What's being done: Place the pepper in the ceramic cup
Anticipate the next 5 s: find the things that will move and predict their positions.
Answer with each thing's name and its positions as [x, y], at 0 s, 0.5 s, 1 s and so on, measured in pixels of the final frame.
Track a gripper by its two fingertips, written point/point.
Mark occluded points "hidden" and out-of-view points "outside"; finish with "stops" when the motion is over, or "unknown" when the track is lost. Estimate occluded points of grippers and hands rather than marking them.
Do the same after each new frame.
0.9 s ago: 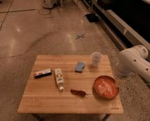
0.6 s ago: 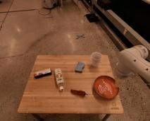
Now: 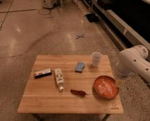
dark red pepper: [79, 93] [79, 93] [79, 93] [79, 93] [79, 93] [79, 93] [79, 93] [79, 93] [79, 93] [79, 92] [80, 83]
robot's right gripper: [115, 86]/[111, 72] [115, 86]/[111, 72] [115, 86]/[111, 72] [114, 87]/[110, 72] [101, 94]/[97, 79] [88, 95]/[84, 81] [81, 97]/[78, 84] [79, 97]/[77, 84] [80, 96]/[77, 86] [80, 91]/[79, 89] [79, 84]/[79, 83]

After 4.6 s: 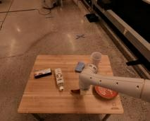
dark red pepper: [79, 92] [80, 81] [81, 69] [85, 60] [92, 53] [96, 50] [101, 49] [102, 51] [100, 53] stops
robot's right gripper: [80, 89]/[79, 88] [79, 83]/[79, 82] [81, 69]/[80, 68] [86, 58]/[86, 57] [94, 52]/[93, 51] [98, 50]/[97, 49] [102, 49]/[102, 48] [103, 51]/[102, 50] [100, 52]/[100, 52] [100, 51]/[100, 50] [102, 55]/[98, 47]

